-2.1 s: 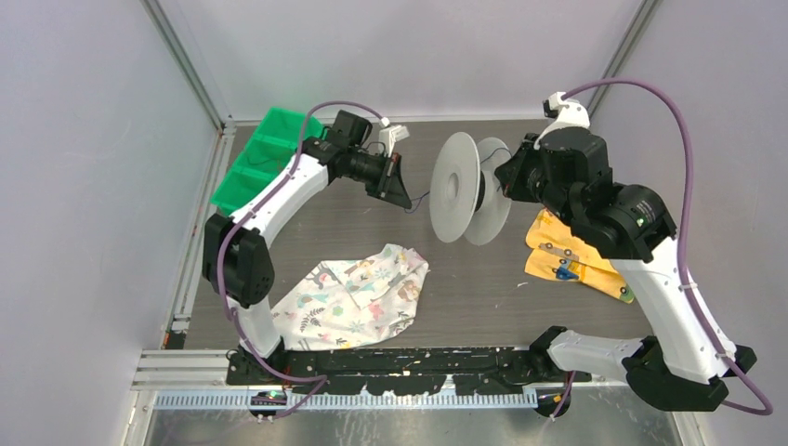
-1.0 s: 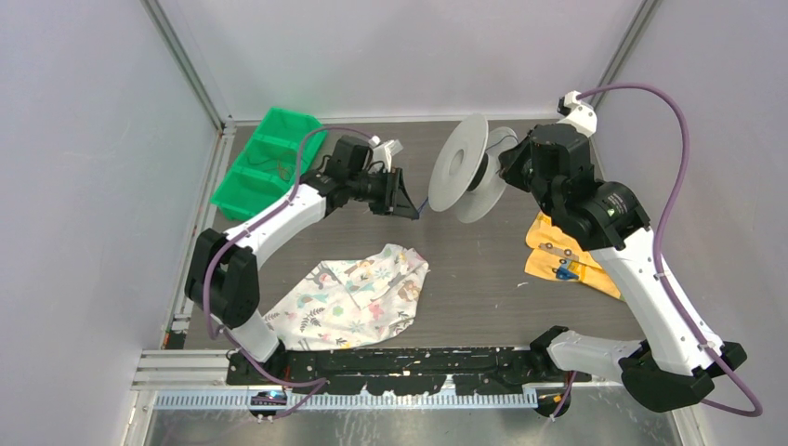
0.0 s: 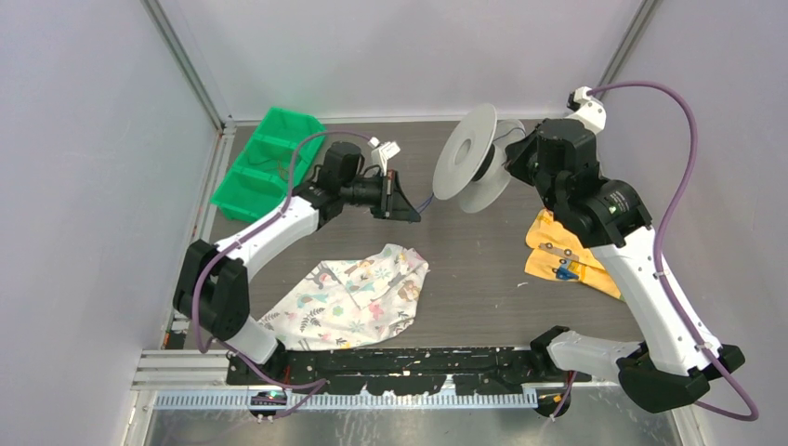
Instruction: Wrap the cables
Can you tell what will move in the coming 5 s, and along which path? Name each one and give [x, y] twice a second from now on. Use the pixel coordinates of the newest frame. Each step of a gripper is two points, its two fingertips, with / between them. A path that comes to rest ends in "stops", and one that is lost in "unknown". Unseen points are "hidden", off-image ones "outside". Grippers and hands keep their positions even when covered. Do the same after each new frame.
white cable spool: [478, 159] [463, 166] [449, 172] [430, 194] [426, 203] [437, 206] [449, 227] [449, 232] [435, 231] [426, 203] [422, 184]
thin blue cable: [474, 165] [464, 171] [453, 176] [440, 192] [436, 198] [444, 201] [460, 216] [460, 218] [446, 216] [437, 193] [433, 178]
robot's left gripper: [419, 217]/[419, 217] [414, 222]/[414, 223] [421, 220]/[422, 221] [438, 213]/[438, 214] [440, 199]/[444, 207] [405, 163]/[416, 174] [373, 151]/[391, 153] [376, 186]/[393, 187] [373, 190]/[385, 193] [352, 206]/[360, 204] [362, 212]/[373, 220]
robot's right gripper: [513, 148]/[514, 149] [507, 154]/[508, 154] [486, 158]/[487, 158] [456, 176]/[457, 177] [452, 183]/[453, 184] [460, 184]/[461, 184] [470, 197]/[471, 197] [469, 194]/[469, 193] [453, 193]/[454, 193] [453, 161]/[453, 161] [448, 152]/[449, 152]

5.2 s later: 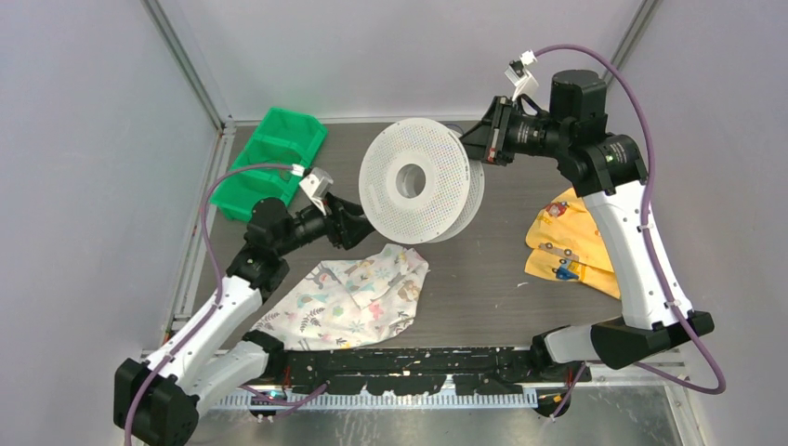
white cable spool: [421, 181] [424, 178] [428, 173] [439, 169] [447, 172] [438, 186] [429, 199] [438, 210] [442, 221] [438, 227] [437, 196]
thin blue cable: [432, 176] [432, 175] [432, 173] [438, 174] [442, 178] [440, 188] [438, 197] [444, 208] [446, 220] [445, 224] [446, 193]
robot's left gripper: [365, 208]/[377, 221] [378, 196]/[388, 205] [381, 196]/[382, 197] [376, 220]/[377, 221] [389, 235]/[390, 235] [411, 224]/[411, 225] [432, 222]/[432, 223] [440, 208]/[441, 209] [438, 198]/[443, 199] [434, 192]/[440, 195] [367, 165]/[385, 171]
robot's right gripper: [448, 151]/[449, 151] [448, 151]/[448, 151] [452, 150]/[453, 150] [479, 144]/[480, 144] [482, 151]/[483, 152] [461, 168]/[462, 168] [452, 180]/[453, 180] [463, 187]/[464, 187] [462, 203]/[463, 203] [460, 205]/[461, 206] [463, 174]/[464, 174]

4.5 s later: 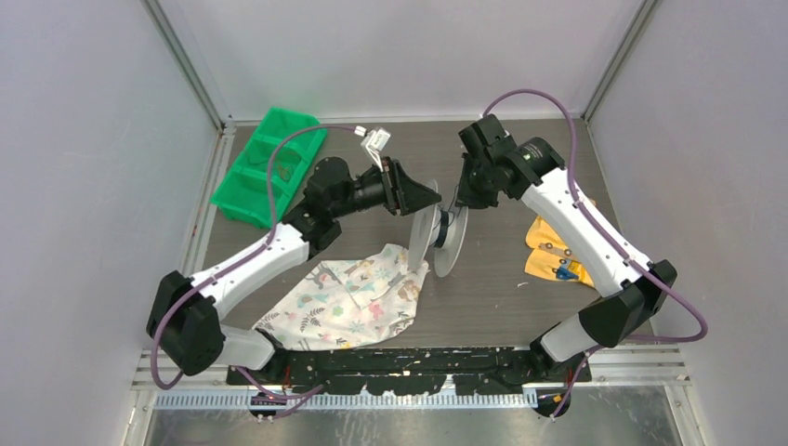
white cable spool: [438, 227] [437, 196] [431, 161] [419, 139] [413, 121] [411, 107] [409, 106] stops
thin blue cable: [445, 224] [446, 193] [442, 160] [431, 137] [425, 120] [424, 108] stops
robot's left gripper: [434, 192]/[440, 195] [367, 166]/[384, 172] [368, 205]/[381, 202] [419, 195]/[427, 197] [412, 177]/[424, 183] [397, 160]/[415, 169] [396, 141]/[415, 149] [393, 134]/[410, 140] [398, 134]/[399, 135] [380, 139]/[401, 144] [383, 135]/[401, 140]
robot's right gripper: [460, 205]/[461, 205] [463, 173]/[464, 173] [463, 142]/[464, 142] [450, 127]/[451, 127] [453, 105]/[453, 106] [452, 101]/[452, 102] stops

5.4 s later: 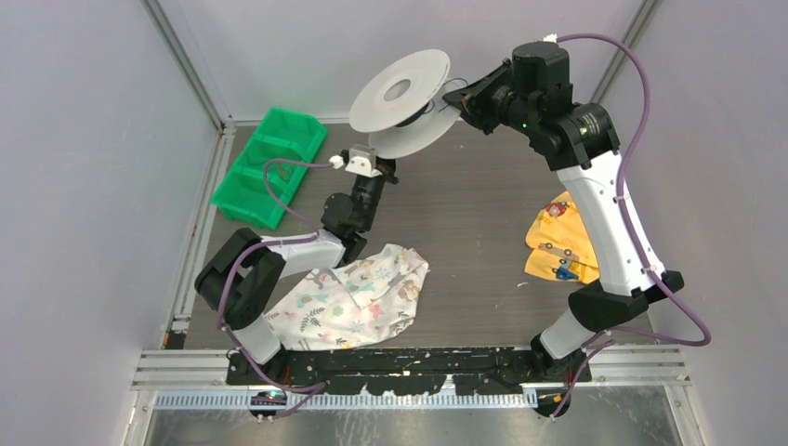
white cable spool: [405, 103] [422, 101] [426, 120] [421, 141] [415, 161] [407, 211] [414, 236] [425, 239] [420, 199] [413, 186] [409, 190]
thin blue cable: [419, 106] [424, 115] [424, 132] [421, 147] [419, 163] [414, 204] [424, 219] [430, 227] [426, 197] [417, 185] [411, 190]
robot's left gripper: [391, 133]/[393, 133] [372, 166]/[373, 166] [361, 190]/[362, 190] [363, 222]/[364, 223] [389, 199]/[390, 200] [423, 169]/[424, 170] [418, 169]/[419, 170] [398, 191]/[398, 191] [393, 179]/[394, 179] [387, 165]/[388, 166] [383, 176]/[384, 176]
robot's right gripper: [447, 99]/[447, 100] [462, 98]/[463, 99] [463, 112]/[464, 113] [467, 121]/[467, 122] [448, 143]/[449, 144] [430, 185]/[431, 185] [433, 200]/[434, 200] [441, 202]/[441, 202] [440, 162]/[441, 163] [430, 151]/[430, 151] [422, 164]/[422, 164]

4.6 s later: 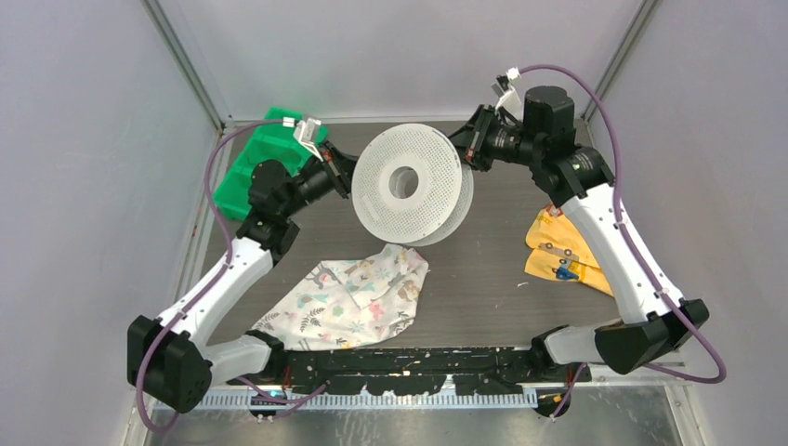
white cable spool: [412, 185] [409, 191] [408, 196] [406, 190] [404, 167] [397, 169] [398, 176] [401, 182] [406, 183] [409, 175] [410, 171]
thin blue cable: [416, 184] [410, 191] [409, 197] [408, 191] [405, 171] [398, 172] [399, 178] [401, 184] [406, 186] [409, 177] [410, 173]
robot's left gripper: [387, 166]/[387, 166] [382, 179]/[383, 179] [381, 196]/[382, 196] [382, 184]/[382, 184] [383, 177]/[384, 177] [387, 187]/[388, 187] [389, 189]/[389, 189] [394, 195]/[394, 196] [401, 200]/[402, 201] [407, 195]/[408, 195] [409, 188]/[413, 190]
robot's right gripper: [429, 152]/[430, 152] [420, 167]/[420, 167] [414, 183]/[415, 183] [411, 176]/[411, 177] [412, 164]/[412, 165] [410, 166]/[410, 167] [414, 166]/[414, 167] [411, 168]/[412, 173] [419, 173]/[424, 187] [422, 171]/[428, 187] [422, 167]/[427, 184]

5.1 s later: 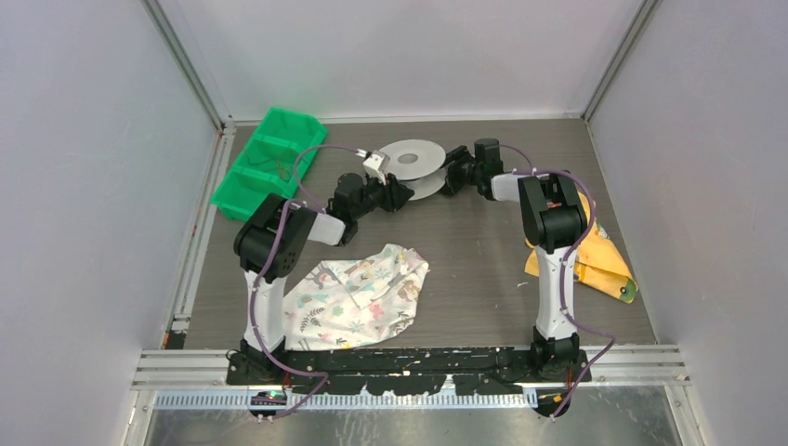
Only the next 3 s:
white cable spool: [410, 170] [410, 170] [398, 172] [386, 173] [376, 175] stops
thin blue cable: [410, 172] [410, 172] [398, 174] [386, 175] [376, 176] stops
robot's left gripper: [407, 188]/[414, 191] [408, 195]/[417, 199] [408, 200]/[419, 204] [403, 186]/[415, 190] [394, 185]/[406, 189] [333, 194]/[367, 198] [285, 234]/[325, 228]
robot's right gripper: [423, 167]/[428, 184] [423, 166]/[428, 183] [420, 165]/[425, 182] [426, 164]/[431, 184] [437, 167]/[446, 187] [494, 162]/[526, 181] [519, 197]/[555, 214]

